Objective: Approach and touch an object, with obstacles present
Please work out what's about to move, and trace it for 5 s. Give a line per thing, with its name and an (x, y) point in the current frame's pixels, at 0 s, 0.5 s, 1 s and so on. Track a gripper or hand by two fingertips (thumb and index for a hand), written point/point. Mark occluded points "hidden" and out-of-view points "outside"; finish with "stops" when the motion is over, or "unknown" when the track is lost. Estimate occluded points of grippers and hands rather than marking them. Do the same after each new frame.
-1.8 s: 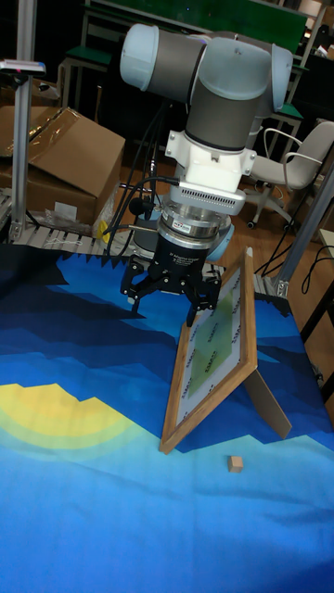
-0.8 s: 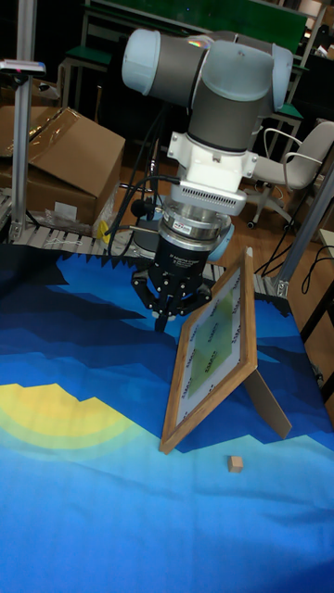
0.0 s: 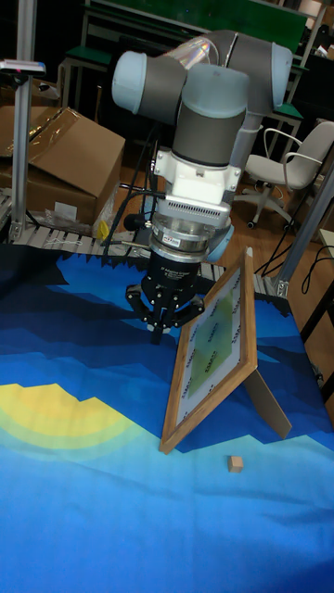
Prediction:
black two-finger gripper: (153, 343)/(157, 344) (150, 354)/(154, 354) (143, 352)/(147, 352) (136, 349)/(140, 350) (128, 352)/(132, 353) (131, 347)/(135, 348) (136, 340)/(140, 341) (141, 333)/(145, 334) (170, 311)/(175, 312) (191, 302)/(196, 303) (199, 302)/(205, 303)
human hand: outside outside outside outside outside outside outside outside (268, 344)/(264, 331) (243, 324)/(233, 313) (210, 297)/(192, 290)

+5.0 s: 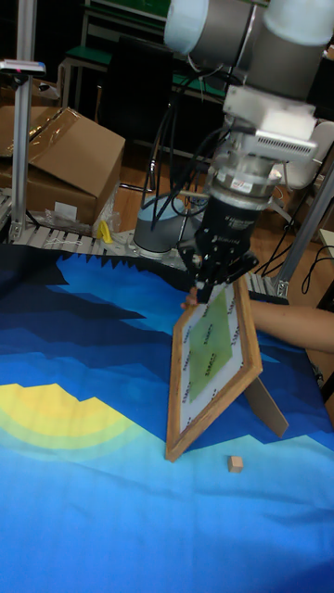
wooden picture frame: (212, 354) (152, 327) (140, 332) (135, 341) (120, 339) (122, 336) (115, 334) (104, 332) stops
black two-finger gripper: (199, 302)/(205, 303) (250, 279)/(255, 280) (265, 313)/(270, 314) (266, 350)/(271, 351) (260, 356)/(266, 358) (276, 368)/(282, 370) (279, 395)/(284, 397) (264, 420)/(269, 421) (256, 425)/(261, 426) (256, 431)/(260, 432) (252, 445)/(257, 446)
human hand: (210, 297)/(192, 290) (182, 285)/(170, 281) (173, 286)/(162, 277) (165, 292)/(153, 278) (144, 297)/(134, 284) (142, 295)/(128, 280) (138, 296)/(125, 279) (131, 296)/(119, 285) (128, 297)/(115, 285) (129, 297)/(125, 283) (171, 331)/(168, 319)

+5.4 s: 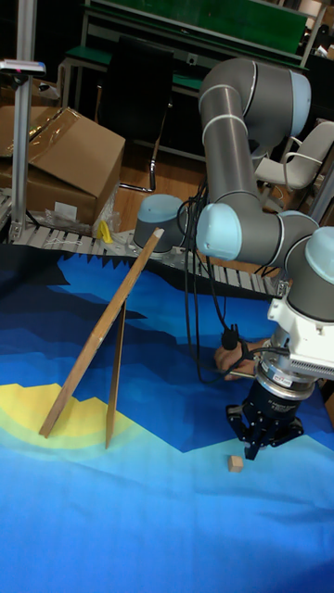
small wooden cube: (235, 464) (234, 464) (231, 464) (225, 463) (218, 462) stops
black two-finger gripper: (247, 459)/(252, 460) (245, 465)/(249, 467) (240, 469)/(245, 471) (235, 469)/(239, 470) (230, 466)/(234, 467) (227, 426)/(232, 428) (216, 388)/(222, 390) (211, 386)/(216, 387) (218, 406)/(223, 408) (200, 364)/(206, 365) (190, 329)/(196, 330)
human hand: (225, 377)/(218, 367) (226, 379)/(218, 368) (226, 380)/(218, 368) (226, 379)/(217, 368) (225, 379)/(217, 367) (229, 382)/(218, 370) (235, 410)/(215, 398) (234, 449)/(212, 440) (226, 471)/(212, 466) outside outside

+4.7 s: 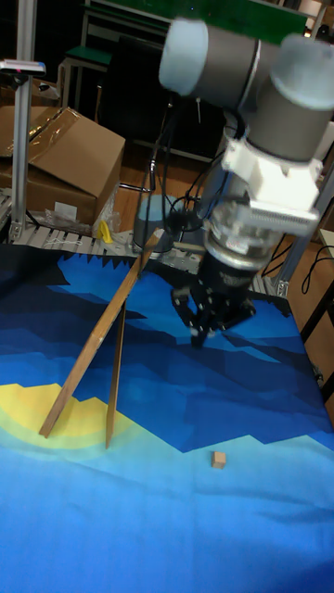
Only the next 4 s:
black two-finger gripper: (194, 347)/(199, 349) (187, 316)/(193, 317) (190, 312)/(196, 313) (193, 329)/(199, 330) (195, 356)/(201, 357) (196, 371)/(202, 372) (193, 342)/(199, 344) (190, 314)/(197, 315) (188, 291)/(195, 292)

